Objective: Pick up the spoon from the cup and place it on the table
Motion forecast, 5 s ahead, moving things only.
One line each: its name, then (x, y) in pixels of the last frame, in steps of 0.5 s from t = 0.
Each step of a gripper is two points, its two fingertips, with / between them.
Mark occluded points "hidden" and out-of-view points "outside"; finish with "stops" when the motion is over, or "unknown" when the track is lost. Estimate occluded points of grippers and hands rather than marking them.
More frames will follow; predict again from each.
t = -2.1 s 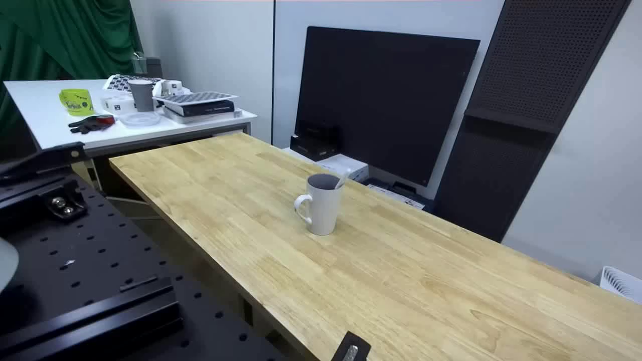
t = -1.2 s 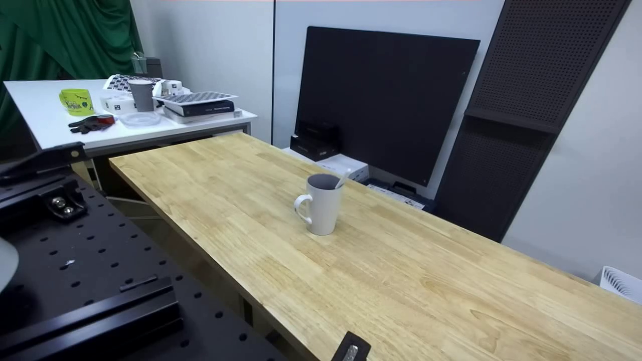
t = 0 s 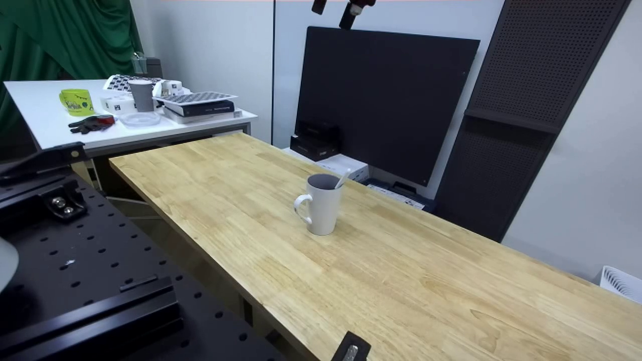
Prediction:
black two-finger gripper: (317, 12)/(344, 27) (335, 40)/(359, 60) (350, 65)/(372, 88) (352, 71)/(373, 95) (355, 96)/(374, 121) (357, 125)/(375, 150) (356, 136)/(371, 162) (354, 147)/(366, 172) (350, 154)/(361, 179) (346, 160)/(356, 181) (345, 167)/(350, 175)

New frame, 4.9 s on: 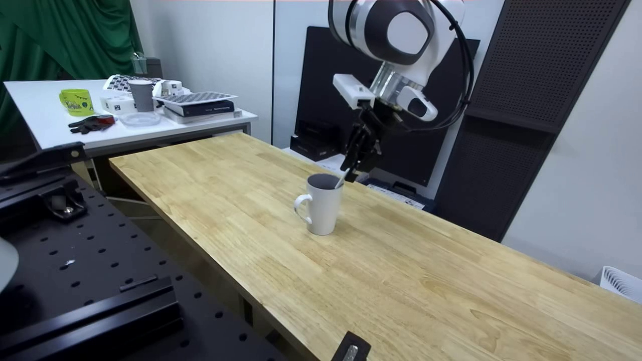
long metal spoon with white handle: (332, 198) (330, 185) (328, 173) (322, 134) (294, 111) (271, 127) (273, 167) (303, 182) (324, 186) (337, 192) (346, 202)
black two-finger gripper: (345, 168)/(350, 176) (341, 155)/(346, 161) (338, 142)/(342, 146) (329, 102)/(334, 106) (304, 79)/(309, 84) (286, 97)/(291, 102) (290, 138)/(294, 143) (323, 152)/(328, 158) (346, 159)/(351, 165) (361, 166)/(366, 172) (371, 175)/(375, 181)

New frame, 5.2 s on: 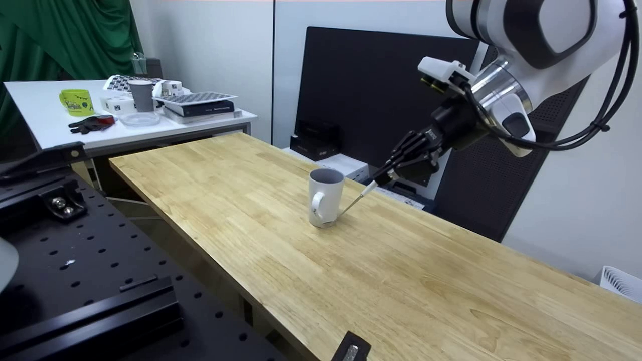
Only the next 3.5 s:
long metal spoon with white handle: (350, 206) (368, 220) (385, 233) (391, 243) (412, 270) (427, 290) stops
black two-finger gripper: (374, 178)/(379, 185) (391, 192)/(397, 198) (407, 205)/(413, 212) (413, 215)/(419, 222) (414, 203)/(422, 218) (412, 182)/(423, 204) (400, 154)/(426, 171) (391, 142)/(430, 151)

